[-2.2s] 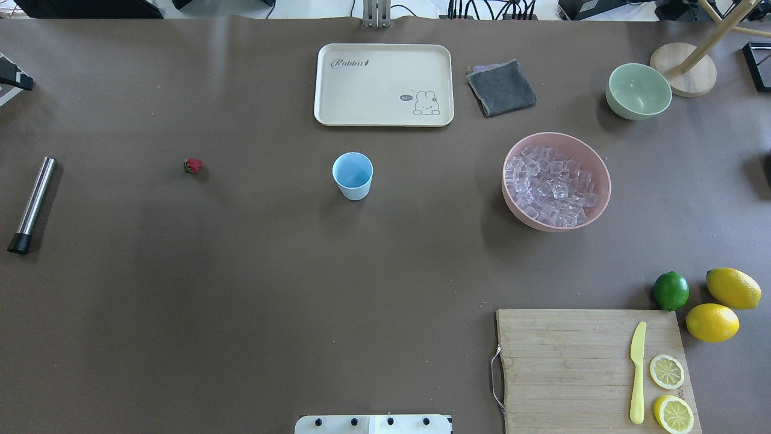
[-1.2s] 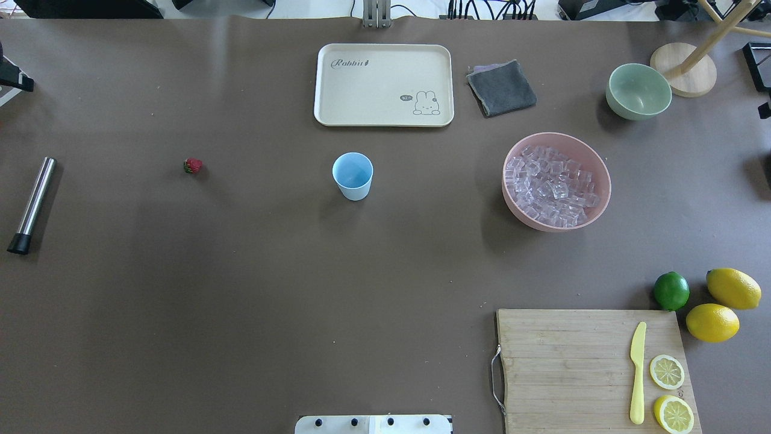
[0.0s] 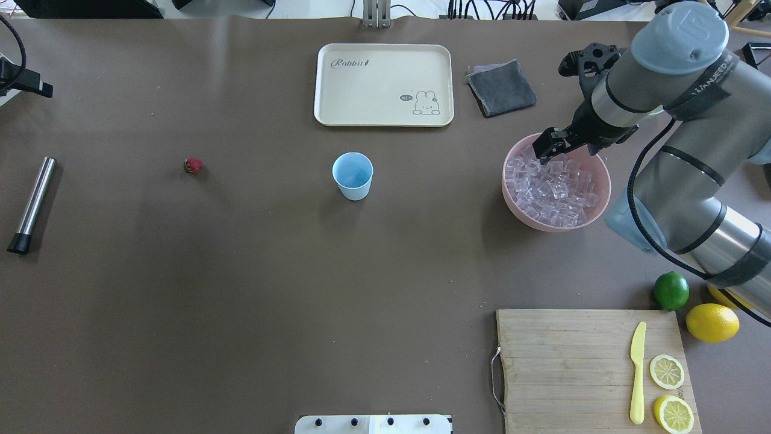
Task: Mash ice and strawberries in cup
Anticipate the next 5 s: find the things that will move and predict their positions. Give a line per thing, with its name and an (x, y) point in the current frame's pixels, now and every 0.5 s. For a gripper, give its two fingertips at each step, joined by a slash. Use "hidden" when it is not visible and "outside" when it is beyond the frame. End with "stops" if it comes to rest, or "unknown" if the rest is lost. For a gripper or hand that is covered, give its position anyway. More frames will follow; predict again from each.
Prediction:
clear ice cube: (560, 190) (560, 190) (560, 189) (559, 188) (558, 190) (559, 190) (561, 189) (561, 186) (555, 178) (540, 151) (462, 144)
robot's right gripper: (543, 159)/(588, 151) (538, 177)/(579, 167) (546, 185)/(587, 176) (543, 190)/(583, 183) (542, 195)/(579, 188) (544, 193)/(575, 187) (548, 187)/(574, 183) (546, 184)/(569, 180) (549, 183)/(563, 180) (531, 150)/(544, 149) (466, 125)/(480, 125)

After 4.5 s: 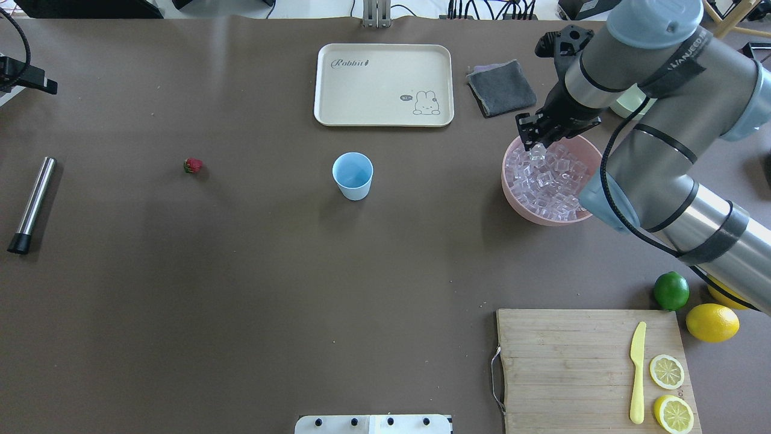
clear ice cube: (538, 149) (457, 143) (381, 138) (364, 151) (351, 162) (357, 166) (356, 175) (355, 181) stops
robot's right gripper: (528, 148)/(541, 146) (460, 125)/(475, 124) (368, 131)/(383, 131) (347, 142)/(361, 142) (345, 160)/(358, 160) (352, 164)/(365, 164) (349, 156)/(365, 156) (337, 139)/(378, 141) (429, 118)/(470, 116) (524, 151)/(560, 143) (544, 167)/(573, 160)

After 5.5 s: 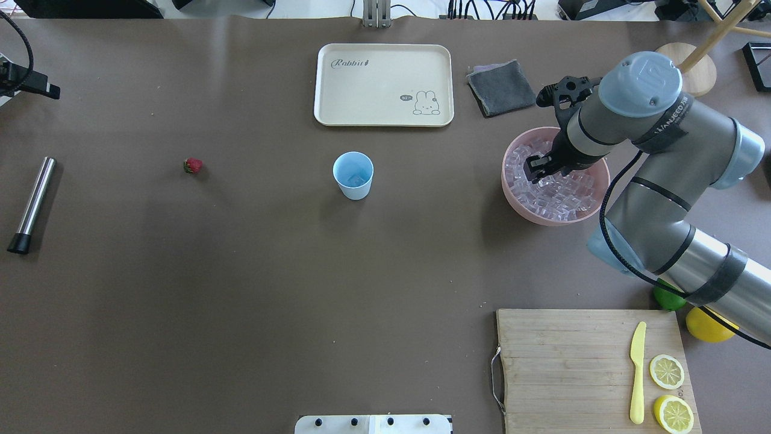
clear ice cube: (543, 182) (543, 182) (544, 183) (543, 181) (542, 175) (504, 143) (425, 125) (373, 141) (358, 158) (356, 169) (357, 173)
robot's right gripper: (533, 179)/(561, 172) (537, 183)/(562, 177) (538, 182)/(559, 177) (537, 181)/(553, 177) (535, 173)/(547, 170) (507, 138)/(521, 136) (412, 122)/(427, 122) (361, 139)/(375, 140) (351, 158)/(364, 158) (351, 164)/(364, 165) (339, 158)/(372, 158)

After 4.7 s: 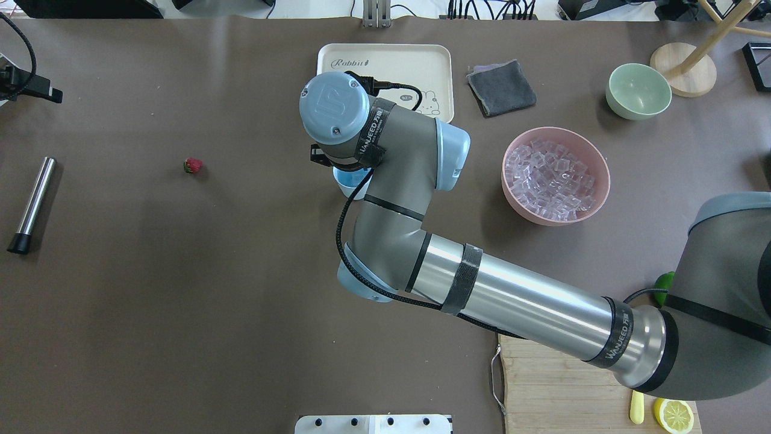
robot's right gripper: (349, 164)/(365, 164) (339, 145)/(382, 145) (423, 108)/(468, 107) (505, 132)/(544, 120) (526, 148)/(555, 136) (528, 159)/(550, 146) (518, 173)/(541, 158) (519, 178)/(540, 163) (515, 181)/(536, 166) (514, 181)/(534, 168) (514, 182)/(531, 171)

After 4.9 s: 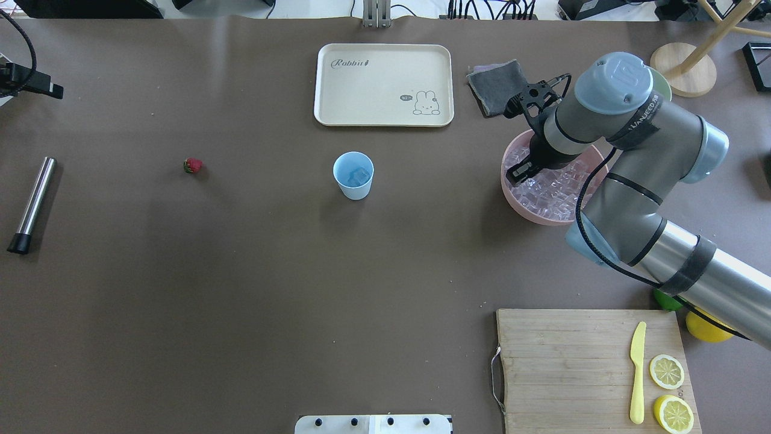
clear ice cube: (525, 181) (525, 180) (526, 173) (526, 165) (470, 140) (371, 134) (347, 149) (349, 157) (348, 162) (347, 167) (349, 173)
robot's left gripper: (20, 90)/(61, 93) (19, 90)/(61, 93) (20, 90)/(61, 94) (20, 90)/(61, 94) (21, 91)/(63, 94) (31, 97)/(71, 100) (30, 99)/(71, 103) (32, 98)/(72, 102) (32, 98)/(72, 103) (30, 103)/(68, 108) (54, 104)/(91, 108)
robot's right gripper: (514, 182)/(532, 171) (515, 181)/(527, 174) (515, 179)/(525, 173) (515, 164)/(525, 159) (455, 140)/(468, 136) (360, 139)/(374, 137) (341, 150)/(355, 148) (347, 157)/(360, 154) (348, 163)/(360, 161) (345, 165)/(370, 159) (351, 148)/(398, 140)

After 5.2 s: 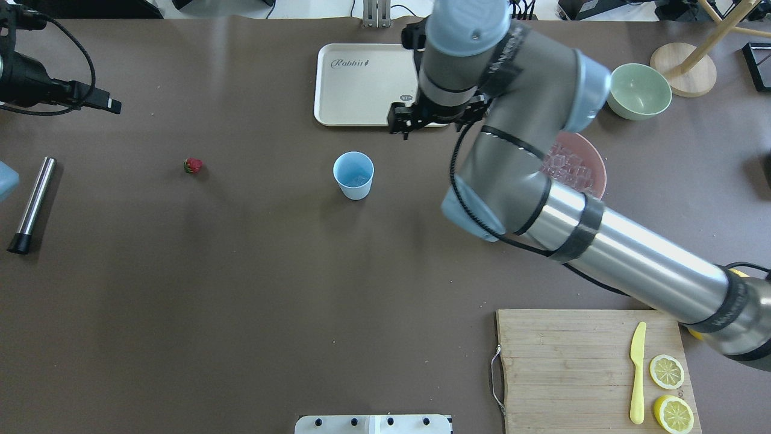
red strawberry: (193, 166) (193, 166) (193, 166) (193, 166) (193, 166) (193, 166) (194, 168) (191, 154) (249, 147) (336, 152) (350, 158)
robot's left gripper: (85, 105)/(120, 109) (163, 124)/(199, 134) (177, 143)/(214, 153) (176, 148)/(212, 158) (183, 154)/(213, 163) (188, 157)/(211, 164) (193, 159)/(205, 162) (189, 149)/(201, 152) (238, 124)/(251, 127) (336, 141)/(350, 143) (348, 151)/(362, 153)
robot's right gripper: (406, 134)/(454, 127) (573, 101)/(622, 90) (704, 113)/(751, 96) (758, 129)/outside (765, 137)/outside (768, 138)/outside (768, 138)/outside (768, 138)/outside (767, 138)/outside (768, 140)/outside outside

